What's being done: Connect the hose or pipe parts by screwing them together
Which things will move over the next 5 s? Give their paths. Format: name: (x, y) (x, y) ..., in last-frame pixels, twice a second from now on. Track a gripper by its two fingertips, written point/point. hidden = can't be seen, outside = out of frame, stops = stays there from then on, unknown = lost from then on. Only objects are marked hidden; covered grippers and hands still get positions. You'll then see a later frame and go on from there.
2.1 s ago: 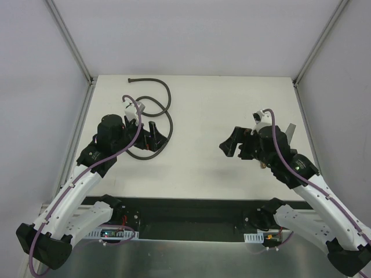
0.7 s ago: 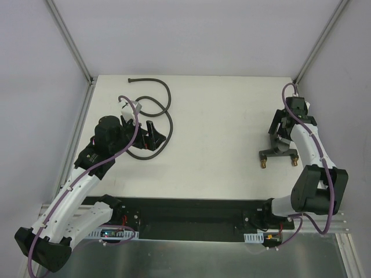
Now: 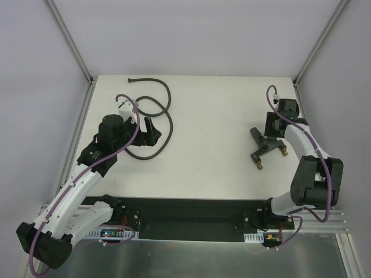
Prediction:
dark flexible hose: (152, 116) (152, 116) (152, 116) (152, 116) (152, 116) (154, 115) (159, 112) (163, 109) (163, 107) (164, 106) (166, 105)
grey faucet with brass fittings: (268, 145) (225, 154) (206, 158) stops
robot's left gripper: (141, 130)/(160, 133) (129, 134)/(148, 130) (107, 143)/(122, 130) (109, 143)/(120, 131) (112, 141)/(119, 134) (120, 132)/(120, 132) (158, 107)/(159, 107) (164, 110)/(165, 110) (166, 107)/(166, 106) (166, 104)/(166, 102) (161, 110)/(167, 104)
robot's right gripper: (266, 134)/(274, 134) (214, 141)/(220, 138) (197, 149)/(206, 142) (196, 140)/(212, 129) (202, 143)/(219, 133) (200, 140)/(217, 131) (178, 126)/(191, 119) (166, 126)/(175, 118) (165, 116)/(166, 115) (169, 117)/(169, 116) (184, 123)/(185, 122)

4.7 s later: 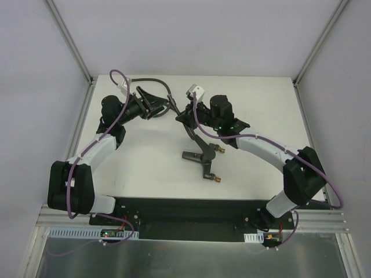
robot's left gripper: (163, 106)/(167, 99) (158, 113)/(166, 110) (141, 122)/(150, 115) (140, 129)/(148, 119) (143, 127)/(150, 118) (158, 121)/(164, 116) (167, 122)/(170, 119) (171, 125)/(173, 122) (177, 127)/(178, 125) (166, 131)/(171, 126) (156, 126)/(163, 121)
robot's right gripper: (177, 117)/(178, 116) (187, 127)/(188, 126) (205, 116)/(205, 114) (203, 108)/(202, 107) (194, 112)/(194, 110) (184, 112)/(183, 111) (183, 113)/(183, 111) (185, 116)/(184, 114) (186, 117)/(185, 116) (191, 112)/(191, 111) (186, 122)/(185, 121)

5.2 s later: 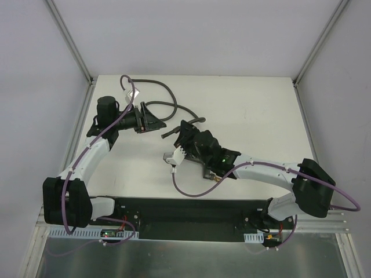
robot's left gripper: (160, 126)/(166, 124) (169, 133)/(172, 131) (171, 133)/(172, 133) (159, 121)/(164, 119) (170, 121)/(173, 122) (174, 125)/(175, 125) (171, 124)/(172, 124) (170, 123)/(170, 123) (165, 124)/(166, 124) (164, 129)/(165, 128) (165, 130)/(166, 129)
robot's right gripper: (182, 123)/(181, 122) (179, 124)/(178, 122) (181, 123)/(180, 121) (180, 119)/(179, 117) (178, 119)/(177, 117) (177, 119)/(176, 118) (188, 109)/(188, 107) (189, 112)/(189, 111) (186, 134)/(189, 120) (176, 134)/(179, 117) (168, 134)/(169, 121)

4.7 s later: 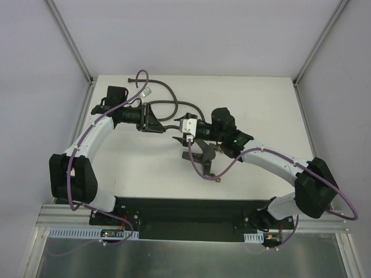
robot's right gripper: (173, 136)/(174, 121) (168, 132)/(168, 123) (169, 128)/(169, 128) (171, 127)/(171, 126) (171, 127)/(171, 126) (172, 126)/(172, 125) (173, 125)/(173, 124) (173, 125)/(174, 125) (174, 126)/(174, 126) (174, 131)/(176, 125) (172, 134)/(174, 122)

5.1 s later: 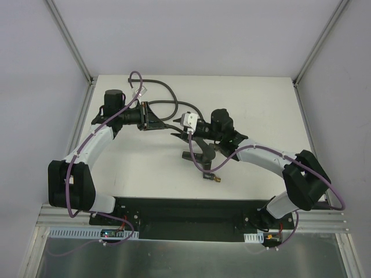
robot's left gripper: (165, 125)/(166, 124) (166, 126)/(167, 125) (166, 126)/(167, 125) (166, 126)/(167, 125) (166, 126)/(167, 125) (166, 125)/(167, 125) (166, 126)/(167, 125) (166, 126)/(167, 125) (165, 126)/(168, 124) (158, 132)/(165, 129) (179, 150)/(189, 148)
robot's right gripper: (171, 133)/(173, 121) (168, 132)/(169, 122) (167, 130)/(168, 122) (166, 130)/(168, 123) (166, 128)/(167, 125) (166, 128)/(167, 125) (167, 130)/(167, 125) (166, 130)/(167, 124) (167, 127)/(167, 126) (184, 113)/(184, 111) (191, 111)/(192, 108)

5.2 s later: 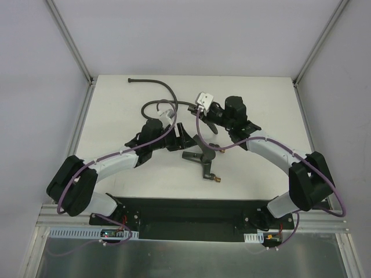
dark flexible hose: (175, 105) (176, 105) (176, 105) (177, 106) (178, 111) stops
grey faucet with brass fittings: (205, 158) (201, 158) (192, 157) (173, 154) (164, 154) (161, 153) (161, 153) (160, 153) (159, 155) (157, 156) (155, 160)
robot's left gripper: (186, 144)/(196, 142) (195, 140)/(202, 137) (199, 138)/(200, 137) (166, 134)/(167, 134) (152, 135)/(154, 133) (143, 125)/(156, 121) (160, 129)/(173, 129) (162, 139)/(174, 140) (161, 147)/(168, 148) (162, 148)/(166, 149) (161, 155)/(165, 156)
robot's right gripper: (192, 111)/(194, 109) (195, 113)/(196, 111) (195, 114)/(196, 112) (197, 121)/(198, 120) (195, 145)/(196, 143) (195, 150)/(196, 148) (199, 150)/(200, 148) (199, 149)/(200, 147) (199, 149)/(201, 147) (197, 146)/(198, 144) (189, 146)/(189, 144)

